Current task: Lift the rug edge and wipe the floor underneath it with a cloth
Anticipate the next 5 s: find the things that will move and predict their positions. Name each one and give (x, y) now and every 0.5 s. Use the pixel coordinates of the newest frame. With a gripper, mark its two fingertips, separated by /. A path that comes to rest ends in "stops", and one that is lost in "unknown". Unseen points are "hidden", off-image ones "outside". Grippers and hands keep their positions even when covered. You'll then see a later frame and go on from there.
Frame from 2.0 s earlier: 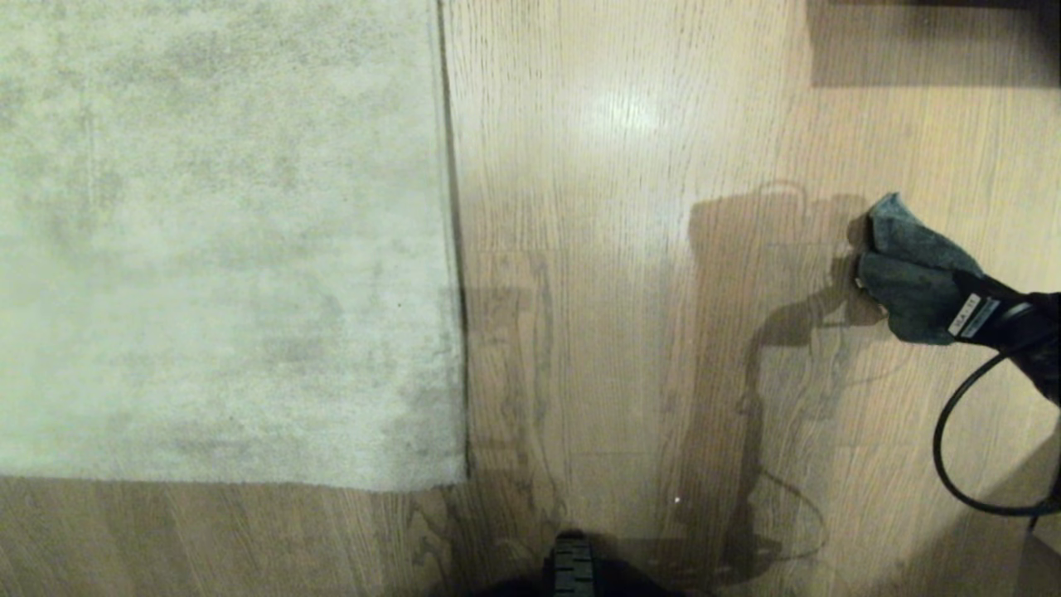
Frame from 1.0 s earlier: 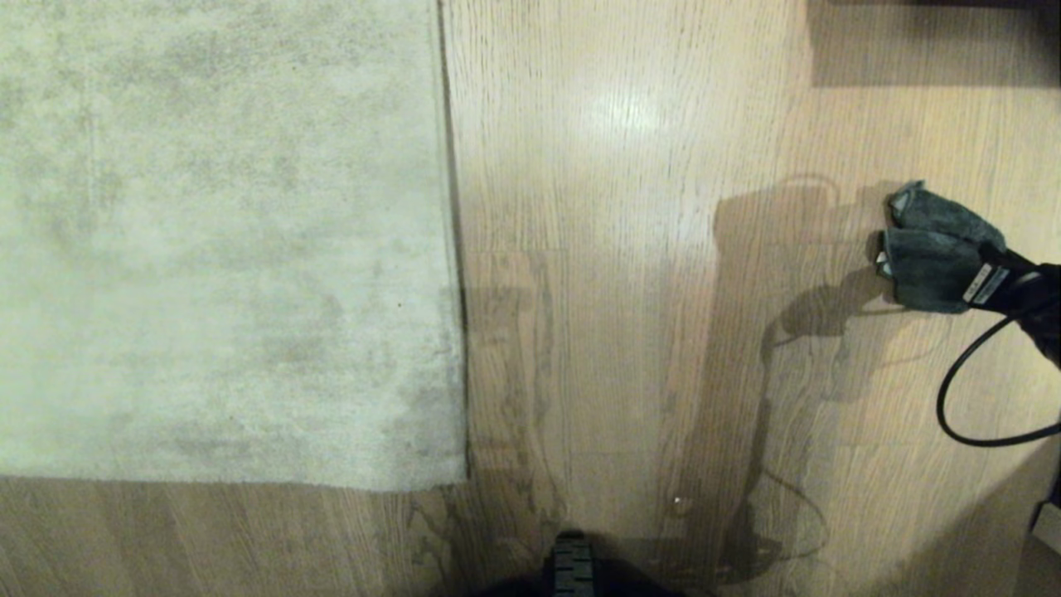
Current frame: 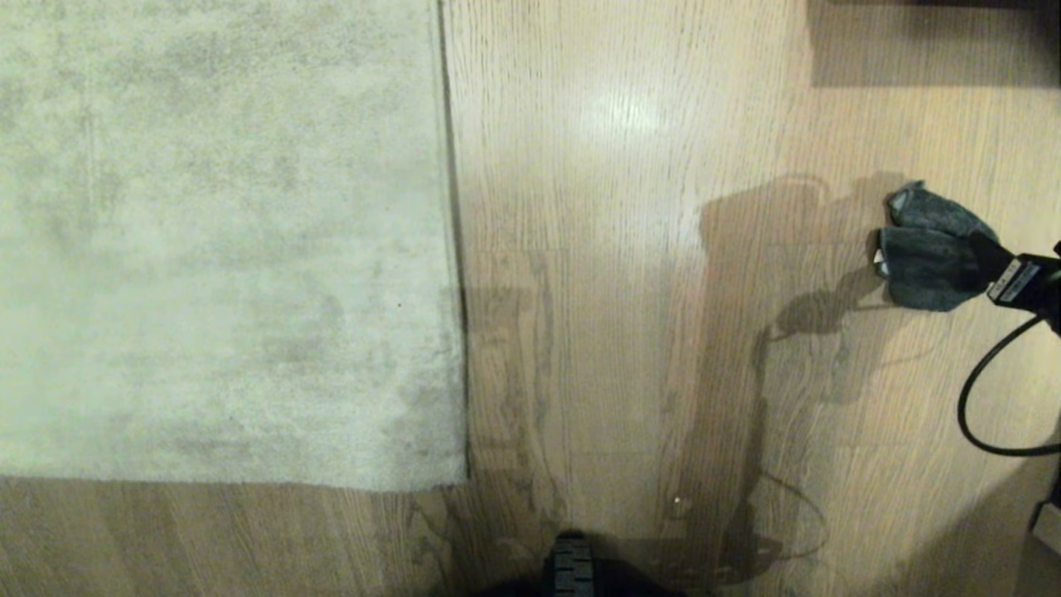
robot's right gripper: (952, 242)/(1046, 255) (954, 261)/outside (968, 289)/outside (1038, 331)/(1042, 331) outside outside outside stops

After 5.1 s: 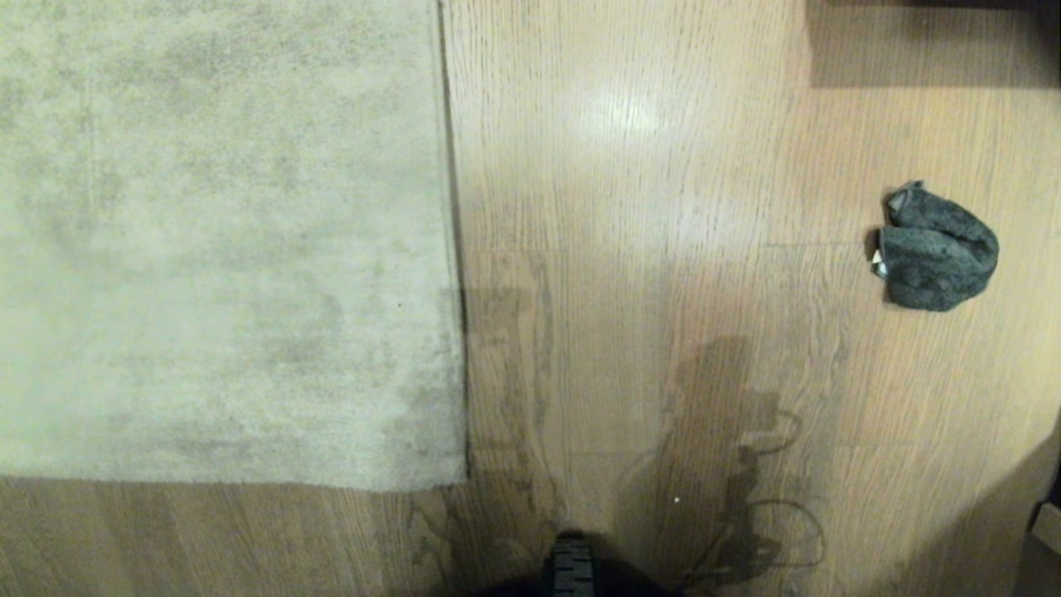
dark gray cloth: (937, 249) (937, 249) (937, 249) (915, 259) (878, 280) (848, 302) (826, 324) (804, 345) (788, 368) (775, 389) (765, 411)

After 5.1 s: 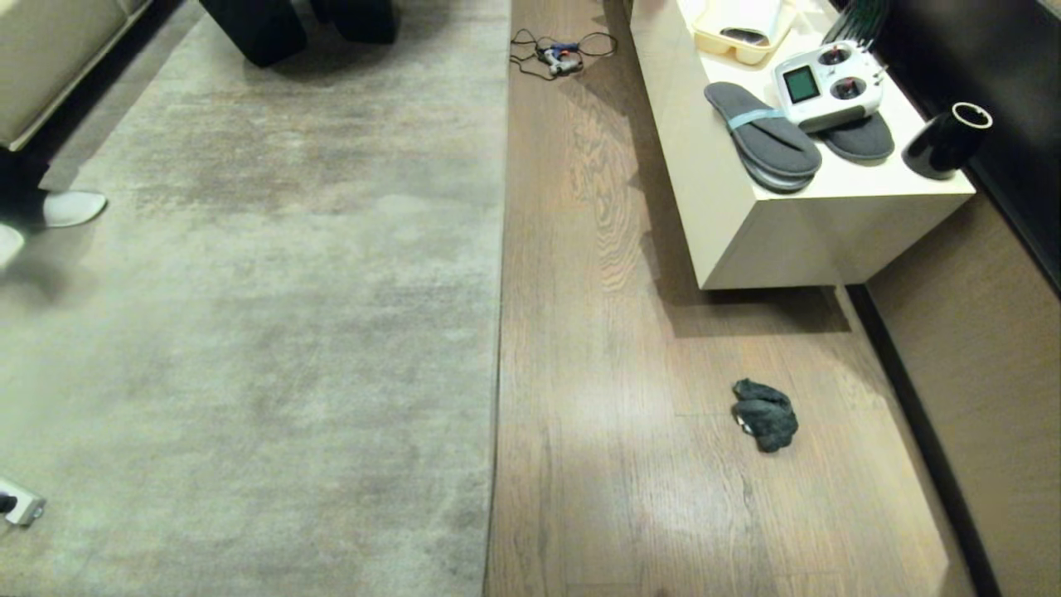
dark gray cloth: (764, 415) (756, 438) (753, 463) (749, 487) (747, 503) (746, 511) (745, 514) (743, 516) (741, 519) (734, 531) (726, 544)

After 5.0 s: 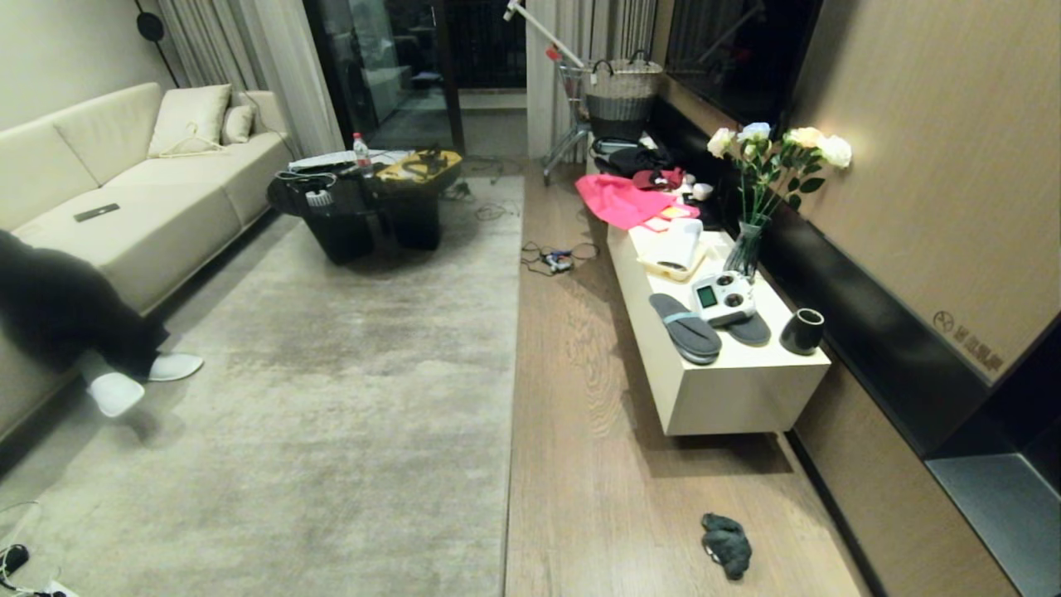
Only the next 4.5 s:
dark gray cloth: (726, 544) (718, 556) (713, 564) (710, 568) stops

